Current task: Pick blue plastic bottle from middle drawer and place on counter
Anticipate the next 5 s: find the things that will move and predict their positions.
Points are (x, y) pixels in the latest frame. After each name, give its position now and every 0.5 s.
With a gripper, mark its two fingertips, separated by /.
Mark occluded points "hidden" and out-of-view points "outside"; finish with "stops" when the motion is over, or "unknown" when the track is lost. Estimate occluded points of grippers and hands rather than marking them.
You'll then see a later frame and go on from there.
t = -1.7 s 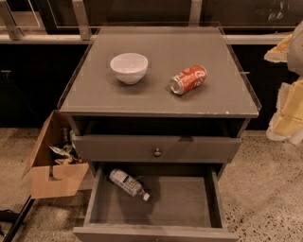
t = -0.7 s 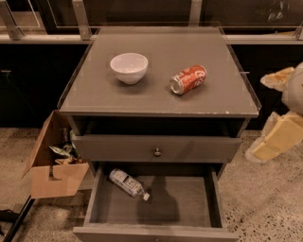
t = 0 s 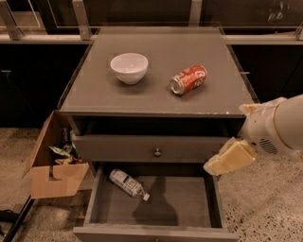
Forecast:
robot gripper with yellow fingers: (206, 169)/(240, 108) (195, 158)/(238, 105) (190, 158)/(233, 109) (188, 167)/(228, 121) (185, 180)/(223, 140) (178, 193)/(216, 153) (173, 196)/(214, 158) (172, 198)/(215, 161) (167, 205)/(209, 170) (159, 212)/(198, 177) (151, 216)/(187, 178)

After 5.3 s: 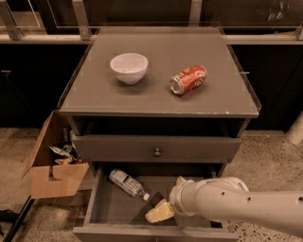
robot gripper with yellow fingers: (147, 218)/(180, 178) (147, 216)/(180, 178) (143, 213)/(175, 176) (140, 210)/(169, 174) (137, 206)/(163, 173) (138, 208)/(164, 174) (138, 209)/(164, 176) (134, 208)/(161, 175) (130, 206)/(158, 174) (126, 206)/(155, 174) (124, 207)/(151, 175)

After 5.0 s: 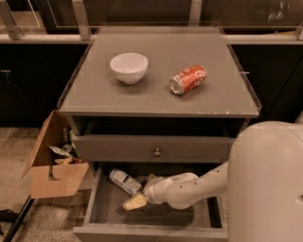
clear plastic bottle with blue label: (129, 184) (129, 184) (129, 184) (129, 184) (128, 184) (122, 189) (122, 189) (121, 190) (118, 192) stops
robot gripper with yellow fingers: (124, 207)/(151, 175) (123, 207)/(150, 175) (121, 207)/(147, 175) (117, 205)/(141, 176) (117, 201)/(137, 178) (120, 195)/(130, 182) (120, 195)/(129, 182) (120, 194)/(128, 184) (121, 190)/(123, 188) (121, 189)/(122, 187) (123, 187)/(125, 184)

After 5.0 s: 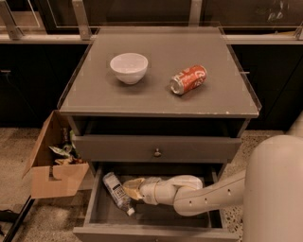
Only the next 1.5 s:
robot gripper with yellow fingers: (123, 187)/(125, 184) (124, 187)/(125, 184) (121, 197)/(134, 177) (117, 206)/(143, 171)

